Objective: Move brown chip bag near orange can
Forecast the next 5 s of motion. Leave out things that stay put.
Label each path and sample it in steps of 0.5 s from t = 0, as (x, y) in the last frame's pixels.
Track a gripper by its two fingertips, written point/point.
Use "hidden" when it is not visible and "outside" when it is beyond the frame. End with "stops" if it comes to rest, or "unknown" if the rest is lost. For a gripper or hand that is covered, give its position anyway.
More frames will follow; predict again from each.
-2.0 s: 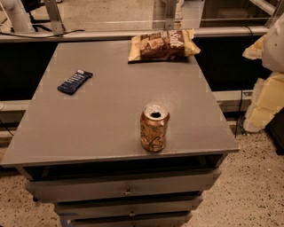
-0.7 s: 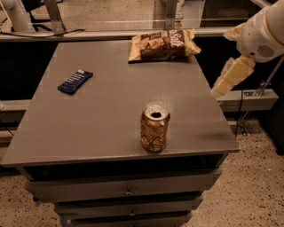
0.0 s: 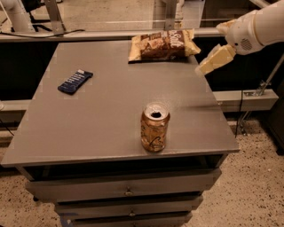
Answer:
brown chip bag: (163, 46) (163, 46) (163, 46) (163, 46) (163, 46) (163, 46) (162, 44) (161, 45) (165, 51) (169, 57) (172, 67)
robot gripper with yellow fingers: (198, 72)/(218, 27) (196, 71)/(216, 29) (194, 71)/(217, 31) (185, 70)/(211, 37) (176, 63)/(205, 35) (174, 56)/(200, 33) (177, 49)/(191, 35) (181, 47)/(185, 41) (182, 54)/(185, 49) (183, 60)/(185, 56) (186, 70)/(187, 66)

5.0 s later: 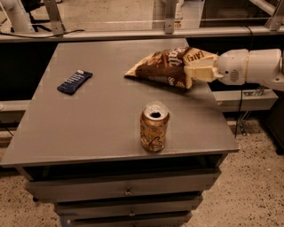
brown chip bag: (172, 67) (175, 78) (176, 89) (175, 97) (174, 102) (172, 104) (167, 106) (168, 102) stops
robot gripper with yellow fingers: (186, 70)/(187, 66) (190, 81)/(192, 77) (194, 93)/(195, 87) (193, 102)/(195, 97) (193, 109)/(194, 103) (193, 114)/(194, 104) (194, 124)/(194, 102) (206, 140)/(205, 87) (212, 142)/(217, 86) (218, 139)/(229, 86) (229, 126)/(245, 74)

